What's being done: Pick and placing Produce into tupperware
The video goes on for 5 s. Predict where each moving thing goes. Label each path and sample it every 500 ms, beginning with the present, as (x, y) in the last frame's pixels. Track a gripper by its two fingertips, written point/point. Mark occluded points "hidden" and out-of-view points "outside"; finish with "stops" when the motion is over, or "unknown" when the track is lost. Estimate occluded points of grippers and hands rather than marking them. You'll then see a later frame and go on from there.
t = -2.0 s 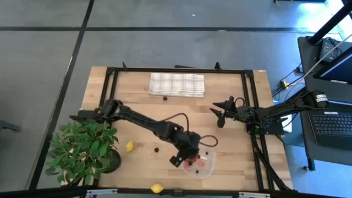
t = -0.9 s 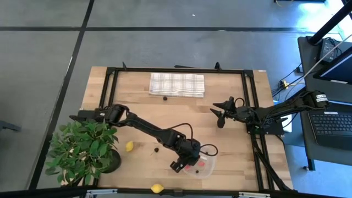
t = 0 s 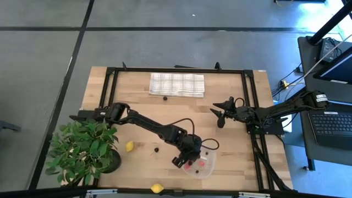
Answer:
robot's left gripper: (194, 156)/(192, 159) (195, 154)/(191, 159) (195, 128)/(192, 134) (189, 93)/(188, 99) (180, 90)/(179, 95) (172, 92)/(171, 96) (165, 95)/(165, 100) (168, 97)/(168, 102) (167, 96)/(167, 100) stops

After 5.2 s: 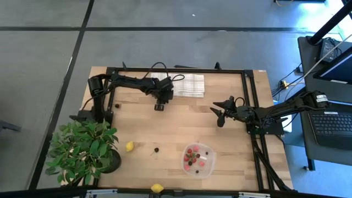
robot's left gripper: (166, 98)/(165, 101) (166, 98)/(166, 101) (170, 102)/(169, 105) (183, 115)/(182, 119) (191, 142)/(189, 145) (197, 156)/(194, 159) (197, 154)/(195, 157) (197, 154)/(194, 157) (192, 148)/(189, 151) (180, 140)/(177, 143) (169, 133)/(167, 137)

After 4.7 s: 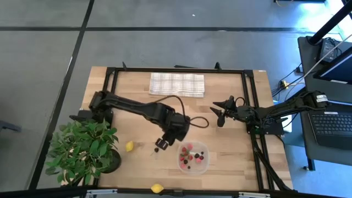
robot's left gripper: (177, 135)/(175, 140) (162, 135)/(160, 139) (159, 134)/(157, 142) (160, 138)/(159, 147) (160, 144)/(158, 152) (158, 145)/(157, 153) (158, 144)/(157, 151) (158, 145)/(157, 149) (164, 141)/(163, 145) (186, 139)/(184, 143) (196, 148)/(194, 152)

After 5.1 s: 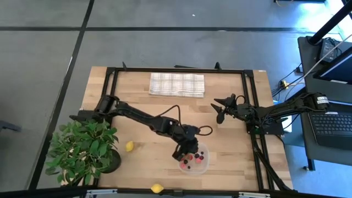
robot's left gripper: (198, 149)/(195, 153) (200, 152)/(197, 156) (199, 152)/(196, 155) (199, 152)/(197, 155) (199, 152)/(197, 155) (199, 152)/(196, 155) (199, 151)/(196, 156) (200, 151)/(196, 157) (200, 147)/(196, 152) (179, 113)/(177, 120) (153, 95)/(154, 102)

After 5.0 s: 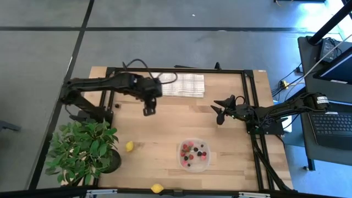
robot's left gripper: (155, 96)/(156, 103) (134, 94)/(137, 100) (119, 99)/(123, 104) (121, 99)/(125, 104) (118, 97)/(124, 103) (117, 99)/(122, 105) (119, 103)/(125, 109) (127, 109)/(132, 115) (134, 98)/(136, 106) (123, 100)/(124, 108) (122, 102)/(123, 110)

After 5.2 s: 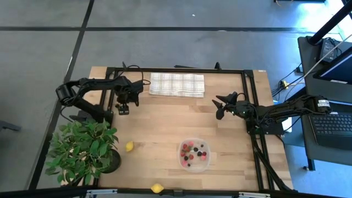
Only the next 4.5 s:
dark purple berry: (117, 106) hidden hidden hidden hidden hidden hidden hidden hidden (186, 139)
robot's left gripper: (123, 101)/(124, 109) (118, 102)/(118, 110) (116, 101)/(117, 110) (118, 102)/(118, 110) (118, 103)/(118, 109) (117, 104)/(118, 108) (119, 104)/(119, 107) (141, 104)/(141, 107) (168, 116)/(167, 120) (186, 132)/(184, 136)

